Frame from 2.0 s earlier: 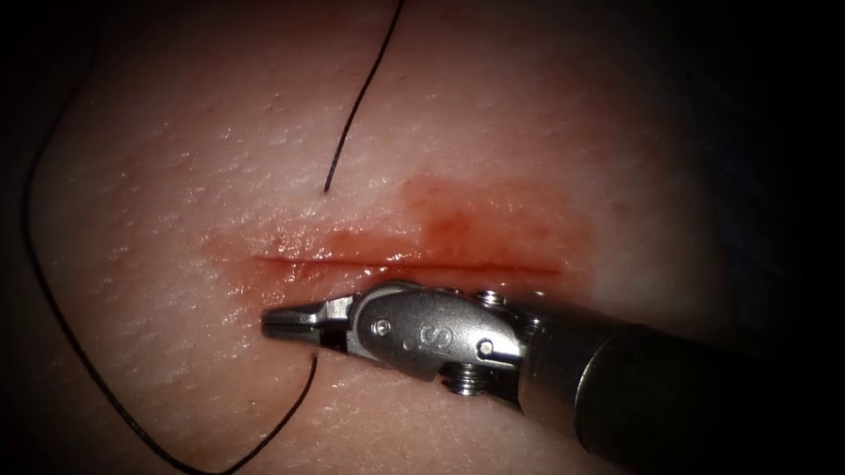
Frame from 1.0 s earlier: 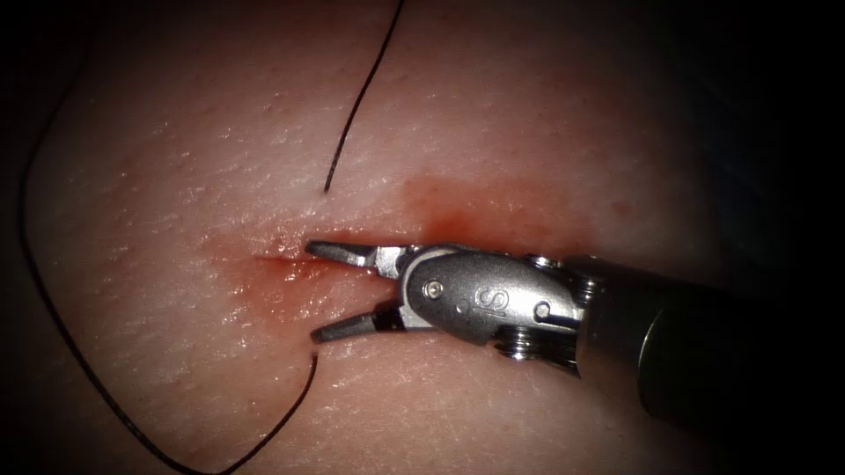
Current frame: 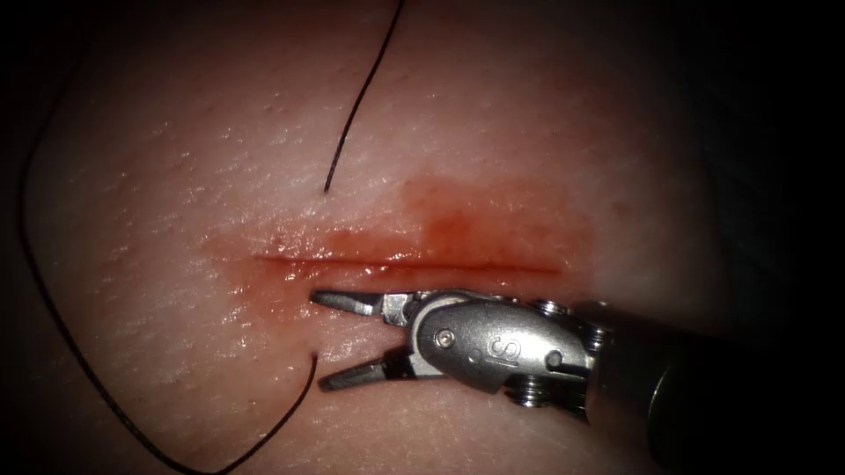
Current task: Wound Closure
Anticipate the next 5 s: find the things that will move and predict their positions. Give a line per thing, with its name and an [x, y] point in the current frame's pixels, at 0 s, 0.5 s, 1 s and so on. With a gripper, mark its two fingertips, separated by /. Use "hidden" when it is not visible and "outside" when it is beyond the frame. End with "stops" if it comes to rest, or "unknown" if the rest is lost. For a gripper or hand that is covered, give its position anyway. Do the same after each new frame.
black suture thread: [211, 257] [298, 248] [310, 244] [321, 240] stops
robot gripper: [312, 297]/[319, 385] [276, 301]/[287, 385] outside outside outside outside outside [345, 401]/[365, 462] [333, 318]/[351, 408] [305, 316]/[324, 399] [281, 320]/[296, 401]

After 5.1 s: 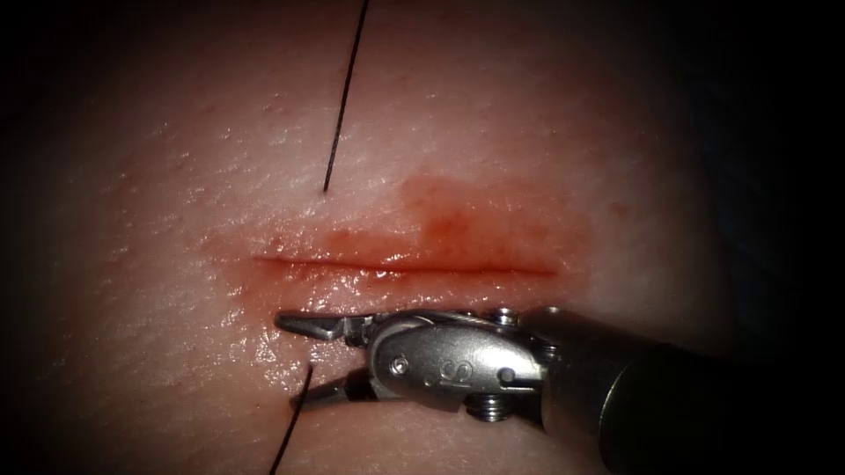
black suture thread: [321, 237] [306, 237] [317, 237] [320, 237] [314, 237] [318, 237] [319, 237] [319, 237] [315, 237] [304, 237] [293, 237]
robot gripper: [276, 321]/[291, 402] [275, 378]/[278, 392] [269, 424]/[273, 439] outside outside outside outside [323, 377]/[342, 451] [318, 336]/[333, 410] [301, 351]/[310, 396] [284, 367]/[287, 381]

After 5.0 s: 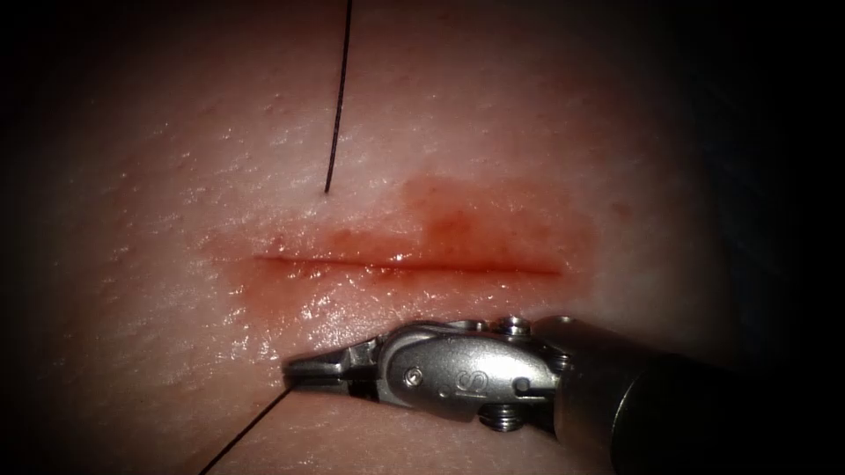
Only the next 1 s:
black suture thread: [293, 237] [311, 237] [321, 237]
robot gripper: [284, 367]/[287, 381] [270, 423]/[273, 440] outside

